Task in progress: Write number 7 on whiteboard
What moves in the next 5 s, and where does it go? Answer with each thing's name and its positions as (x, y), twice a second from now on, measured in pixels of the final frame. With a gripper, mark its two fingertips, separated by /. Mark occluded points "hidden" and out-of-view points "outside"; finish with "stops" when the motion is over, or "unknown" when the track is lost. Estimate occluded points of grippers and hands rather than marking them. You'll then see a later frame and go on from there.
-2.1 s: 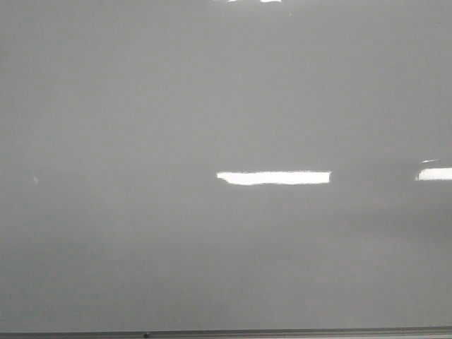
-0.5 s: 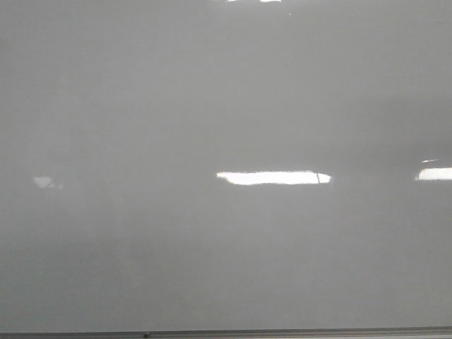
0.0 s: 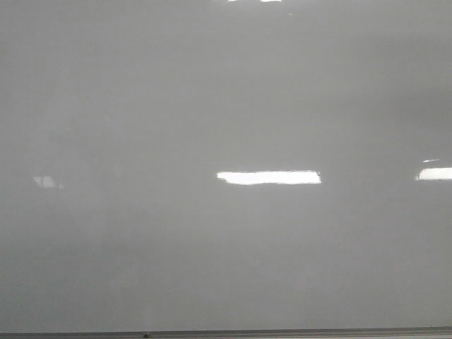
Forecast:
whiteboard marker with red attachment: hidden hidden hidden hidden hidden hidden hidden hidden (45, 30) (135, 51) (134, 51)
left gripper: outside outside outside outside outside outside outside outside (37, 83)/(35, 65) (115, 110)/(117, 94) (112, 111)/(115, 95)

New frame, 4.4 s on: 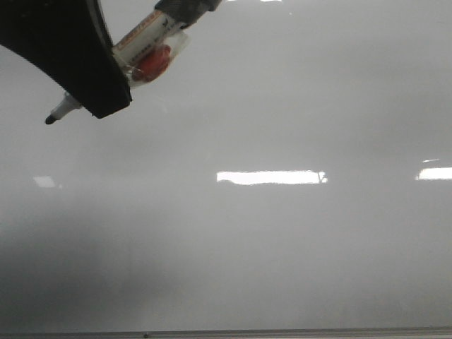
whiteboard marker with red attachment: (135, 52) (134, 51) (133, 51) (135, 49) (194, 29) (241, 25) (287, 21) (328, 22) (350, 35) (343, 49) (352, 11)
left gripper: (115, 110)/(117, 94) (113, 111)/(115, 95) (110, 112)/(114, 96) (110, 110)/(114, 95) (86, 68)/(90, 37) outside outside outside outside outside (219, 48)/(191, 38)
right gripper: outside outside (193, 41)/(165, 17) (190, 35)/(166, 15) (245, 17)/(224, 1) (282, 17)/(265, 3) (318, 17)/(306, 5) (353, 20)/(344, 8) (378, 32)/(368, 18) (376, 55)/(361, 40) outside

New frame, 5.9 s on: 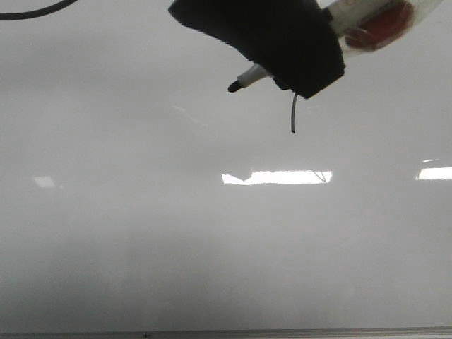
left gripper: (326, 86)/(300, 76) (128, 33)/(111, 27) (18, 3)/(6, 0) outside outside outside outside outside outside outside outside

